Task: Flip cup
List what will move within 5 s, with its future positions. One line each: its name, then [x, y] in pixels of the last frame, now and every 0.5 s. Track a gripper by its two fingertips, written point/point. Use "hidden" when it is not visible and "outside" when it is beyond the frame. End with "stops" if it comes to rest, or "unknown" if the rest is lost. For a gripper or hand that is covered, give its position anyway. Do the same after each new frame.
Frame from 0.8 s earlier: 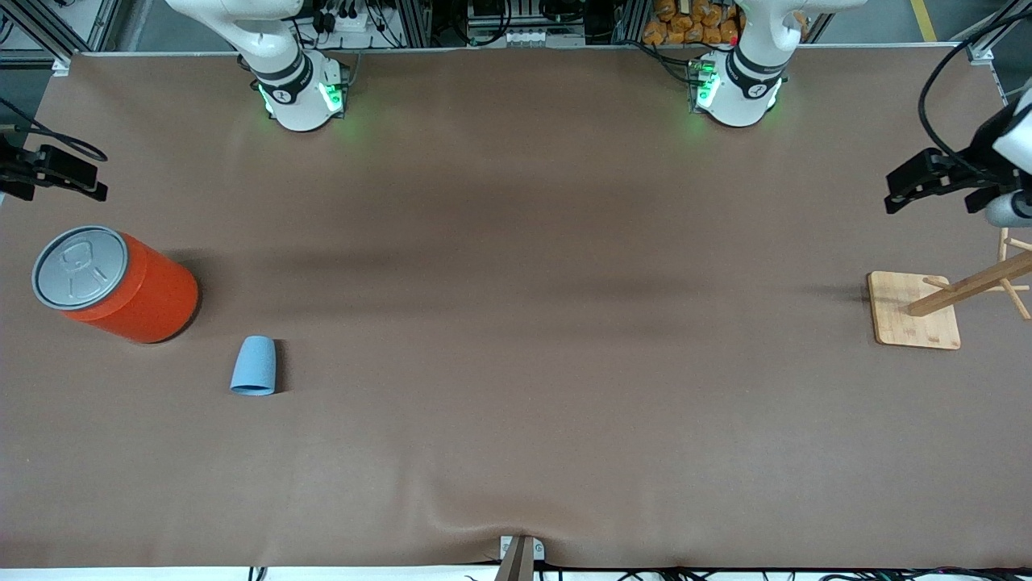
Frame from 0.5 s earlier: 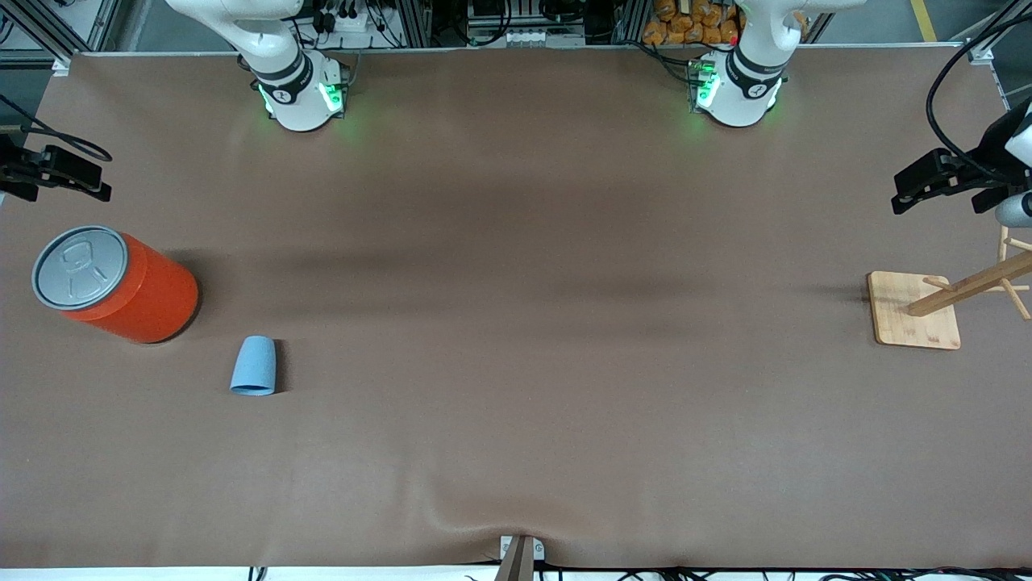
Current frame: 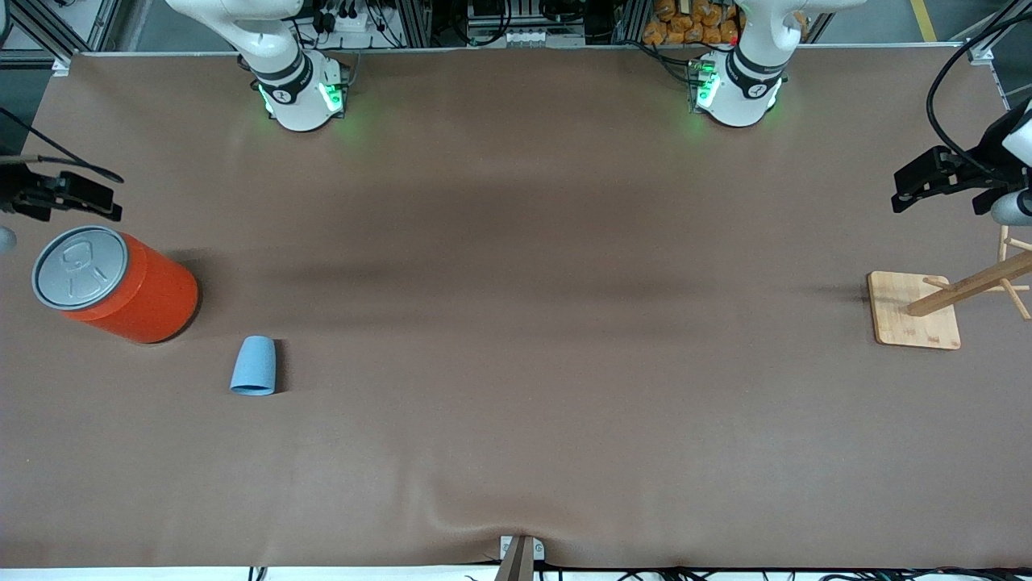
light blue cup: [253, 366] [253, 366] [253, 366] [253, 366] [252, 366] [249, 365] [247, 368] [289, 371] hidden [427, 323] [427, 323]
robot's left gripper: [897, 207]/[972, 208] [897, 206]/[972, 209] [897, 207]/[972, 209] [896, 206]/[971, 209] [893, 208]/[968, 210] [893, 208]/[967, 211] [893, 208]/[968, 211] [893, 208]/[967, 211] [892, 209]/[966, 212] [883, 210]/[956, 215] [801, 217]/[863, 231]
robot's right gripper: [55, 217]/[119, 216] [111, 283]/[167, 282] [175, 338]/[223, 337] [223, 365]/[266, 356] [230, 373]/[272, 363] [233, 383]/[268, 372] [232, 387]/[266, 370] [281, 392]/[305, 361] [387, 368]/[391, 330] [432, 338]/[429, 302] [432, 342]/[428, 300]

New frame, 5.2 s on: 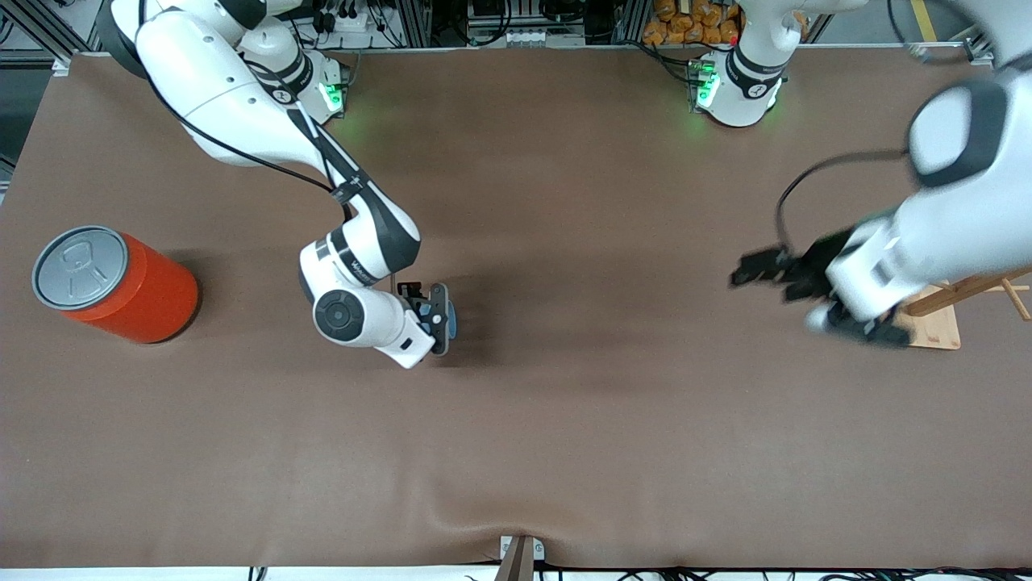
light blue cup: [427, 323] [427, 323] [427, 323] [427, 323] [427, 323] [429, 324] [446, 338] [512, 379] [699, 387] [738, 373] [747, 365]
robot's left gripper: [733, 282]/[782, 295] [568, 343]/[603, 348] [478, 338]/[509, 335] [453, 332]/[480, 330] [439, 324]/[461, 323] [430, 318]/[444, 318] [437, 337]/[439, 337] [496, 382]/[498, 382] [698, 383]/[701, 383] [746, 378]/[748, 378] [732, 364]/[747, 363]
robot's right gripper: [424, 343]/[423, 300] [388, 331]/[406, 293] [359, 331]/[390, 302] [264, 322]/[303, 307] [225, 295]/[270, 291] [201, 274]/[246, 274] [178, 272]/[224, 275] [155, 288]/[202, 292] [102, 274]/[159, 275] [61, 219]/[122, 222] [44, 185]/[108, 187]

